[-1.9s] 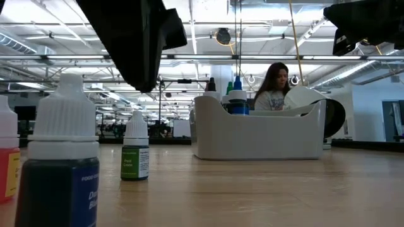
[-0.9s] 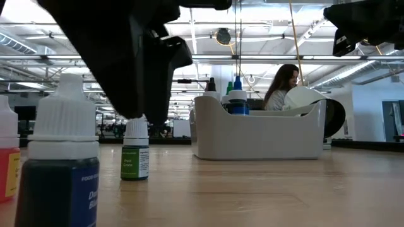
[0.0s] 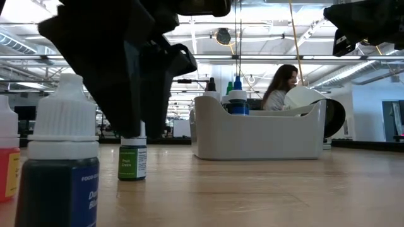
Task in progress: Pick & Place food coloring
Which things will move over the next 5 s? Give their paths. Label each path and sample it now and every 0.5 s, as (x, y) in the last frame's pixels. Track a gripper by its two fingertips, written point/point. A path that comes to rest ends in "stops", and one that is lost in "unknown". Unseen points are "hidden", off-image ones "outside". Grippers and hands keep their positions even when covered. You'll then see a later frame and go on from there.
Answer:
small green-label bottle with white cap: (133, 146) (133, 146) (130, 146) (158, 72) (208, 31) (251, 47) (257, 63) (252, 63) (256, 62) (251, 65) (251, 74)
white plastic caddy: (258, 129) (258, 129) (258, 129) (258, 129) (258, 129) (258, 129) (258, 129) (258, 129) (255, 129) (242, 130) (241, 130)
tall bottle with blue cap: (238, 116) (238, 116) (238, 116) (238, 116) (238, 116) (238, 116) (238, 116) (238, 116) (236, 116) (227, 116) (226, 116)
tall bottle with black cap: (212, 117) (212, 117) (212, 117) (212, 117) (212, 117) (212, 117) (212, 117) (212, 117) (210, 117) (203, 117) (203, 117)
robot's left gripper: (151, 144)/(124, 145) (144, 156)/(116, 159) (139, 156)/(123, 158) (138, 95)/(128, 92) (216, 21)/(215, 15) (259, 61)/(260, 58) (263, 69)/(264, 67) (261, 68)/(262, 66) (264, 67)/(265, 65) (257, 70)/(257, 68) (259, 73)/(258, 71)
robot's right gripper: (331, 25)/(331, 25) (331, 26)/(331, 26) (331, 26)/(331, 26) (331, 26)/(331, 26) (331, 26)/(331, 26) (316, 54)/(316, 54) (320, 96)/(320, 96) (332, 127)/(332, 127) (319, 138)/(319, 138) (307, 137)/(307, 137) (318, 93)/(318, 93)

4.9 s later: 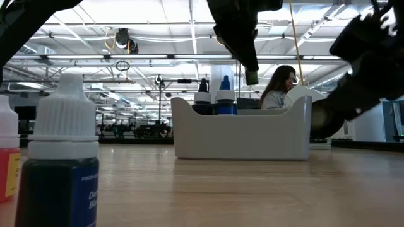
small green-label bottle with white cap: (250, 68) (257, 95) (248, 107) (255, 109) (260, 110) (261, 110) hidden hidden hidden hidden hidden
robot's left gripper: (256, 73)/(256, 72) (265, 100)/(264, 99) (255, 112)/(254, 111) (261, 112)/(260, 111) (264, 119)/(263, 118) (271, 118)/(270, 117) (268, 134)/(267, 135) (269, 119)/(267, 120) outside outside outside
robot's right gripper: (326, 110)/(326, 110) (319, 88)/(319, 88) (321, 81)/(321, 81) (321, 81)/(321, 81) (320, 80)/(320, 80) (321, 80)/(321, 80) (320, 79)/(320, 79) (320, 78)/(320, 78) (320, 78)/(320, 78) (319, 75)/(319, 75) (308, 72)/(308, 72)

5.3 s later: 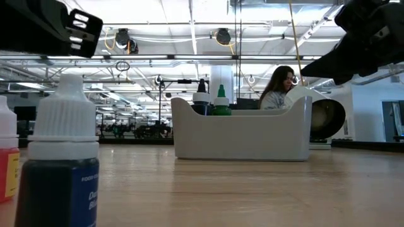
robot's left gripper: (58, 43)/(55, 42) (62, 53)/(60, 53) (118, 28)/(116, 28) (217, 22)/(217, 22) (255, 90)/(245, 91) (250, 106)/(237, 110) (246, 111)/(235, 113) (232, 140)/(213, 146) (239, 142)/(219, 147) (245, 141)/(234, 144) (243, 139)/(243, 140)
robot's right gripper: (304, 72)/(304, 72) (300, 69)/(300, 69) (294, 64)/(294, 64) (294, 61)/(294, 61) (308, 75)/(308, 75) (317, 83)/(317, 83) (317, 83)/(317, 83) (316, 79)/(316, 79) stops

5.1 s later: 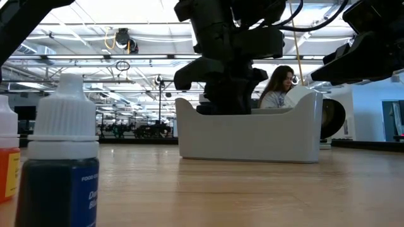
robot's left gripper: (245, 139)/(244, 139) (243, 139)/(231, 145) (249, 146)/(235, 152) (246, 155)/(236, 162) (256, 128)/(250, 132) outside outside outside outside outside outside
robot's right gripper: (315, 77)/(315, 77) (312, 69)/(312, 69) (312, 69)/(312, 69) (311, 66)/(311, 66) (312, 70)/(312, 70) (312, 69)/(312, 69) (310, 57)/(310, 57) (292, 4)/(288, 11) outside outside outside

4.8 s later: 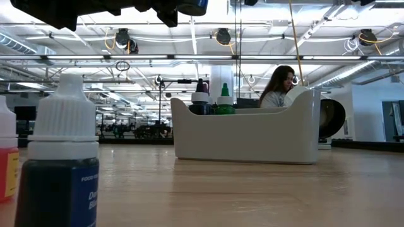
tall bottle with blue cap: (194, 0) (196, 0) (197, 0) (194, 0) (193, 0) (201, 4) (221, 16) (228, 49) (222, 72) (224, 81) (227, 89)
robot's left gripper: outside outside outside outside outside outside outside (71, 37)/(70, 36) (68, 26)/(65, 23) stops
robot's right gripper: outside outside outside outside outside outside outside (215, 37)/(221, 42) (211, 61)/(218, 65) (213, 71)/(220, 74) (217, 77)/(224, 79)

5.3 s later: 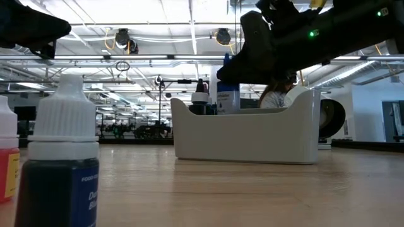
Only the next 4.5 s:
tall bottle with blue cap: (228, 95) (225, 106) (224, 115) (223, 119) stops
robot's left gripper: (68, 25)/(65, 22) (68, 24)/(65, 22) (68, 24)/(65, 22) (67, 23)/(63, 20) (62, 18)/(58, 15) (56, 25)/(51, 21) (86, 97)/(86, 97) (130, 132)/(130, 132) (166, 142)/(166, 142) (171, 139)/(171, 139)
robot's right gripper: (218, 80)/(225, 82) (214, 94)/(221, 96) (215, 100)/(223, 102) (214, 110)/(223, 112) (207, 94)/(222, 99) (224, 39)/(233, 46) (297, 50)/(297, 50) outside (359, 148)/(359, 148) (314, 152)/(314, 152)

